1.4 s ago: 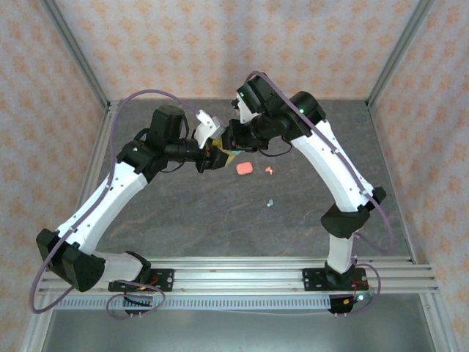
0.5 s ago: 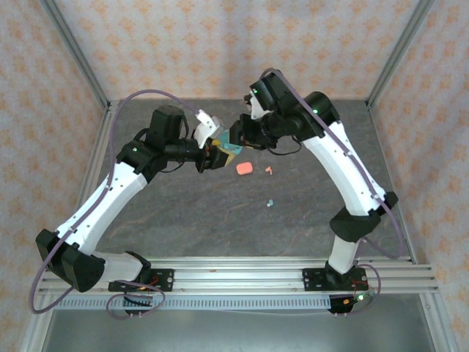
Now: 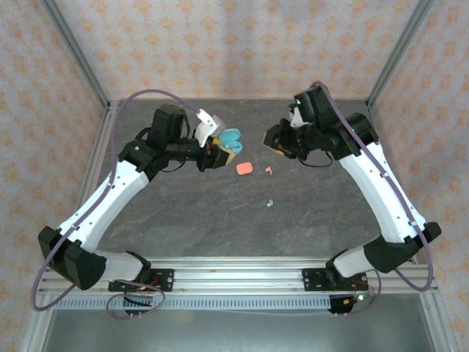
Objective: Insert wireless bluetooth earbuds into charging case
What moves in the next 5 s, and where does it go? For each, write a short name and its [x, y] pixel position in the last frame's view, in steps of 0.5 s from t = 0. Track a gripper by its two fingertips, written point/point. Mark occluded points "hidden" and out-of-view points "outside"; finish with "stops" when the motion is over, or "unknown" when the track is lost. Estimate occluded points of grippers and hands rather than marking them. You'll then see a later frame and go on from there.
blue charging case: [231, 141] [231, 144] [230, 147] [230, 148] [229, 147] [229, 146] [229, 145] [229, 144] [237, 142] [244, 143] [247, 143]
blue earbud: [270, 203] [270, 203] [270, 203] [270, 203] [270, 204] [272, 199] [274, 194] [276, 189] [280, 158] hidden hidden
blue earbud: [229, 146] [228, 149] [228, 152] [228, 153] [227, 152] [227, 151] [227, 150] [226, 149] [235, 146] [242, 147] [245, 147]
robot's left gripper: [230, 149]/[233, 155] [228, 154]/[232, 160] [227, 155]/[231, 161] [229, 155]/[233, 161] [228, 155]/[231, 160] [227, 155]/[231, 161] [227, 155]/[230, 161] [228, 152]/[232, 158] [237, 150]/[240, 155] [242, 150]/[246, 157] [245, 150]/[248, 156]
robot's right gripper: [261, 146]/[268, 148] [271, 186]/[276, 189] [269, 196]/[274, 197] [268, 201]/[273, 202] [266, 204]/[271, 205] [267, 205]/[270, 206] [269, 198]/[271, 198] [274, 189]/[276, 189] [280, 156]/[281, 156] [265, 139]/[266, 139] [260, 143]/[260, 143]

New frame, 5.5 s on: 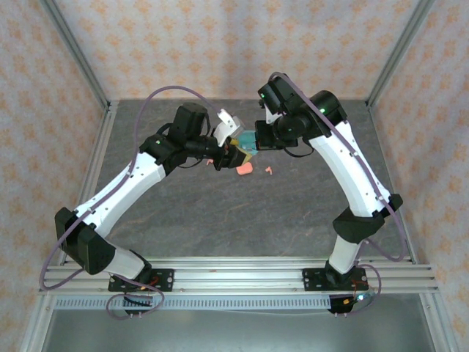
robot's right gripper: [258, 145]/[258, 145] [256, 146]/[257, 146] [253, 145]/[254, 145] [252, 147]/[253, 146] [249, 150]/[253, 148] [246, 150]/[252, 147] [245, 151]/[251, 148] [244, 151]/[250, 149] [243, 152]/[251, 149] [244, 148]/[251, 146] [256, 135]/[264, 134]

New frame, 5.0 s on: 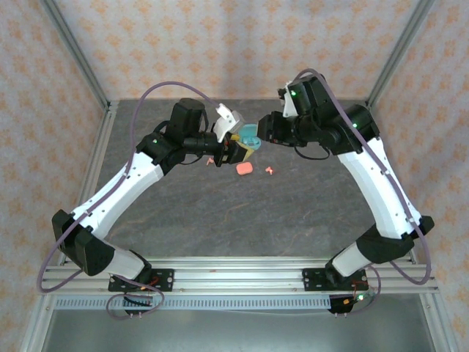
blue charging case: [250, 137] [251, 130] [251, 122] [251, 115] [251, 112] [251, 111] [251, 110] [251, 110] [251, 112] [251, 115] [252, 118]
blue earbud: [254, 142] [256, 133] [255, 127] [255, 121] [255, 118] [255, 117] [255, 117] [255, 117] [256, 117] [257, 120] [258, 122]
blue earbud: [248, 141] [248, 133] [248, 127] [248, 120] [248, 117] [247, 116] [247, 115] [247, 115] [247, 116] [248, 119] [249, 121]
robot's left gripper: [249, 144]/[252, 151] [251, 138]/[254, 144] [254, 126]/[258, 132] [254, 124]/[258, 130] [254, 117]/[260, 128] [254, 118]/[258, 125] [254, 118]/[258, 125] [254, 118]/[258, 125] [254, 119]/[258, 126] [253, 123]/[257, 131] [253, 124]/[257, 131]
robot's right gripper: [256, 135]/[264, 134] [259, 129]/[268, 133] [252, 122]/[258, 128] [251, 121]/[254, 124] [251, 118]/[253, 122] [250, 118]/[252, 121] [249, 116]/[252, 125] [248, 115]/[254, 126] [249, 107]/[255, 119] stops

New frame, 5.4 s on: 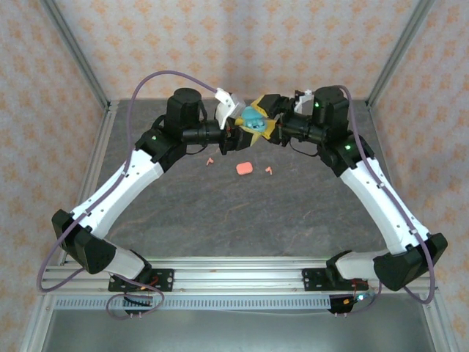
blue charging case: [254, 120] [255, 124] [254, 123] [253, 122] [252, 121] [253, 122] [249, 127] [220, 148] [182, 166] [177, 175] [177, 176]
robot's left gripper: [255, 126]/[259, 133] [256, 126]/[260, 133] [256, 126]/[260, 133] [255, 124]/[259, 131] [254, 123]/[259, 134] [249, 123]/[257, 143] [204, 117]/[223, 137] [169, 130]/[196, 135] [143, 162]/[172, 157] [134, 181]/[163, 173] [145, 175]/[171, 168]
robot's right gripper: [249, 111]/[254, 124] [253, 120]/[259, 133] [253, 123]/[258, 134] [253, 124]/[256, 130] [253, 124]/[255, 129] [255, 124]/[256, 128] [254, 128]/[256, 131] [220, 148]/[223, 150] [180, 167]/[183, 168] [173, 175]/[182, 177] [188, 162]/[198, 163]

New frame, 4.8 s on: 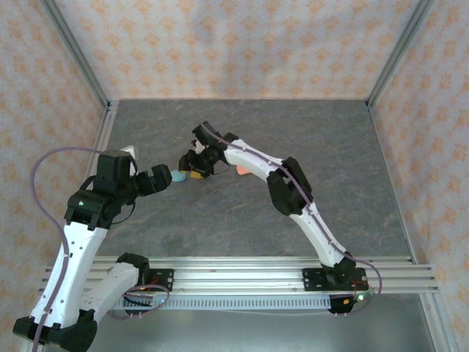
pink charging case: [244, 169] [244, 169] [244, 169] [244, 169] [245, 169] [242, 174] [242, 150] [241, 136] [242, 132] [242, 125] [237, 110]
robot's left gripper: [138, 181]/[166, 174] [161, 166]/[188, 166] [170, 170]/[196, 176] [173, 176]/[198, 181] [176, 176]/[201, 179] [180, 169]/[204, 172] [202, 149]/[220, 153] [220, 140]/[233, 142] [236, 131]/[244, 132] [240, 128]/[242, 128] [232, 109]/[234, 110]
robot's right gripper: [179, 174]/[189, 176] [231, 145]/[244, 148] [238, 159]/[254, 157] [236, 168]/[253, 165] [235, 172]/[250, 169] [234, 175]/[246, 175] [234, 145]/[245, 152] [235, 132]/[244, 139] [236, 130]/[245, 138] [234, 125]/[246, 135] [240, 99]/[251, 111]

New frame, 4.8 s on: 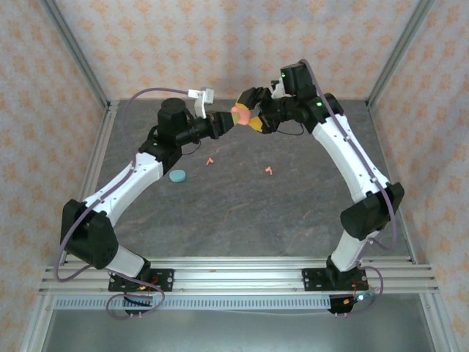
pink charging case: [240, 115] [231, 104] [220, 99] [216, 107] [214, 113] [213, 114] [212, 112] [215, 107] [220, 97] [224, 93] [226, 94]
robot's left gripper: [236, 115]/[238, 115] [226, 101]/[228, 102] [215, 98]/[216, 99] [210, 108]/[212, 110] [208, 114]/[210, 116] [208, 114]/[210, 116] [206, 114]/[208, 116] [207, 109]/[209, 111] [217, 96]/[219, 97] [220, 95]/[222, 96] [222, 96]/[225, 97]
robot's right gripper: [235, 109]/[247, 121] [241, 94]/[251, 103] [229, 101]/[238, 103] [220, 105]/[227, 105] [215, 114]/[222, 114] [216, 115]/[222, 113] [217, 106]/[226, 108] [230, 102]/[238, 112] [221, 99]/[228, 111] [221, 95]/[223, 105] [222, 94]/[223, 101]

